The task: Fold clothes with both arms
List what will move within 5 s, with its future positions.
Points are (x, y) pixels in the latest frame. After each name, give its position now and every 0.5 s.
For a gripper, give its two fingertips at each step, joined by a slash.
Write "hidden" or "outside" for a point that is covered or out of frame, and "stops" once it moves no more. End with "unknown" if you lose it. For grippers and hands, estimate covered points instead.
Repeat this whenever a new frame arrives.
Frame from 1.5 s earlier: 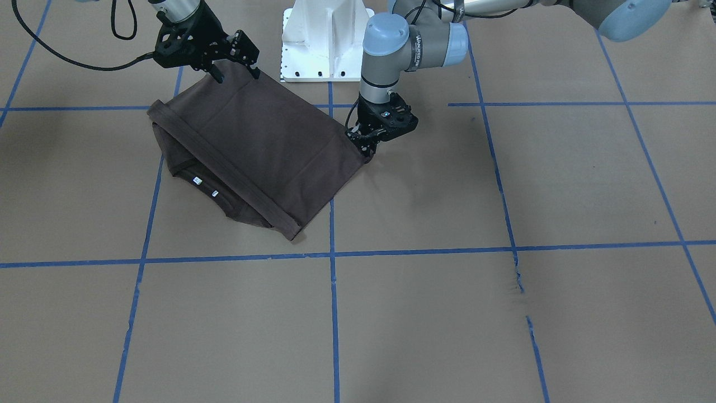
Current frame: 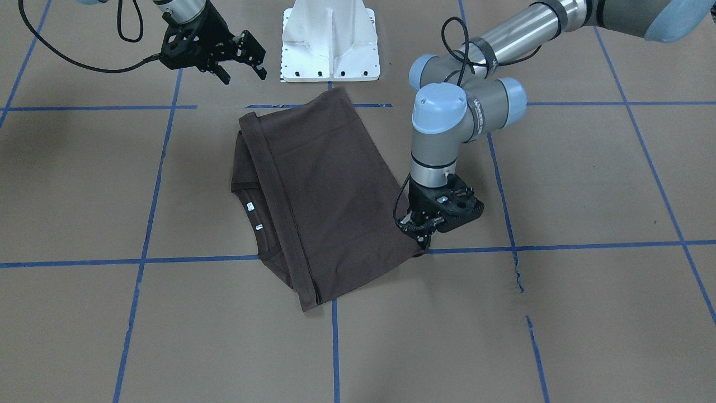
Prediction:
dark brown shirt: (324, 197) (328, 207) (331, 217) (334, 228) stops
robot's left gripper: (420, 276)/(419, 276) (411, 312)/(409, 312) (428, 313)/(401, 317) (446, 263)/(403, 268) (452, 234)/(409, 237) (454, 233)/(411, 236) (454, 232)/(411, 235) (452, 232)/(409, 235) (448, 231)/(405, 233) (439, 225)/(396, 228) (423, 197)/(384, 199)
robot's right gripper: (267, 79)/(234, 84) (271, 86)/(238, 90) (273, 107)/(238, 109) (286, 130)/(249, 129) (308, 149)/(271, 147) (309, 146)/(273, 141) (303, 144)/(268, 139) (295, 146)/(259, 140) (276, 150)/(239, 144) (237, 150)/(199, 143) (250, 139)/(210, 136)

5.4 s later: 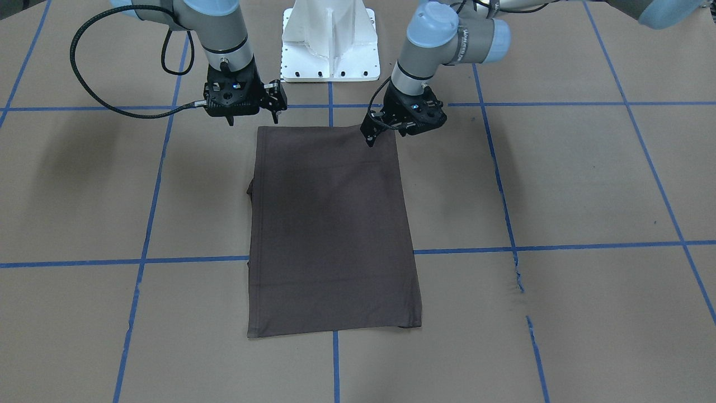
robot's left gripper: (400, 137)/(370, 146) (392, 118)/(365, 129) (393, 117)/(368, 128) (395, 117)/(371, 129) (397, 120)/(373, 132) (397, 123)/(375, 135) (388, 129)/(381, 132) (384, 129)/(383, 129) (387, 131)/(387, 131) stops
robot's right gripper: (275, 121)/(234, 124) (281, 119)/(241, 122) (281, 119)/(241, 122) (281, 119)/(241, 122) (281, 119)/(240, 122) (280, 119)/(240, 122) (280, 119)/(240, 122) (280, 121)/(240, 121) (293, 123)/(260, 114) (297, 142)/(270, 125) (298, 145)/(271, 127)

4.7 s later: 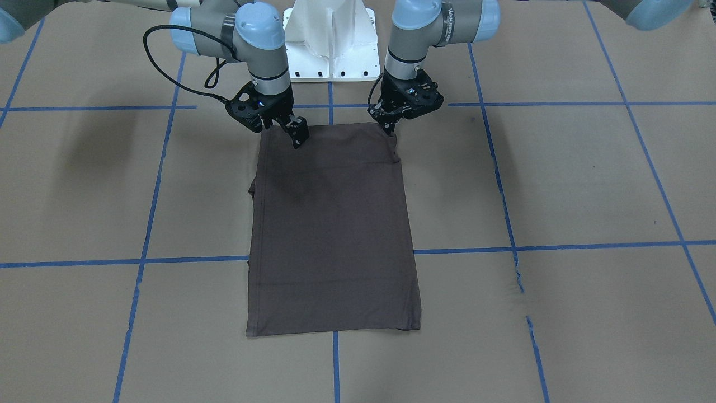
dark brown shirt: (332, 228) (332, 228) (332, 228) (332, 228) (332, 229) (330, 229) (331, 222) (332, 212) (337, 204) (342, 195) (346, 201)
robot's left gripper: (388, 133)/(387, 133) (389, 134)/(388, 134) (389, 134)/(388, 134) (389, 134)/(388, 134) (389, 134)/(388, 135) (389, 135)/(389, 135) (390, 133)/(389, 134) (389, 107)/(388, 107) (388, 70)/(387, 70) (394, 85)/(393, 85) (404, 139)/(403, 139)
robot's right gripper: (297, 146)/(271, 128) (297, 143)/(271, 126) (296, 143)/(271, 126) (294, 142)/(273, 128) (295, 142)/(276, 130) (288, 140)/(285, 138) (292, 137)/(291, 136) (298, 119)/(296, 118) (301, 94)/(300, 93) (297, 110)/(295, 109) (305, 165)/(303, 164)

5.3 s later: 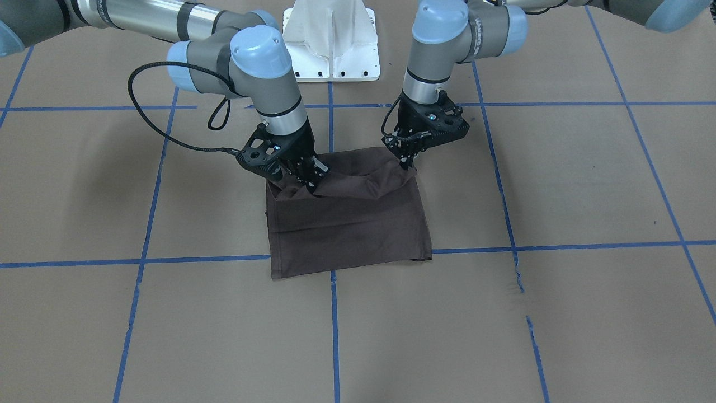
dark brown shirt: (348, 213) (347, 220) (345, 228) stops
robot's left gripper: (405, 168)/(405, 169) (411, 206)/(411, 206) (452, 267)/(429, 276) (488, 273)/(448, 285) (577, 254)/(531, 254) outside/(670, 226) outside/(713, 197) outside/(715, 186) outside outside outside
robot's right gripper: (313, 191)/(311, 190) (315, 229)/(313, 228) (310, 296)/(288, 281) (280, 320)/(242, 298) (146, 326)/(103, 311) outside outside outside outside outside outside

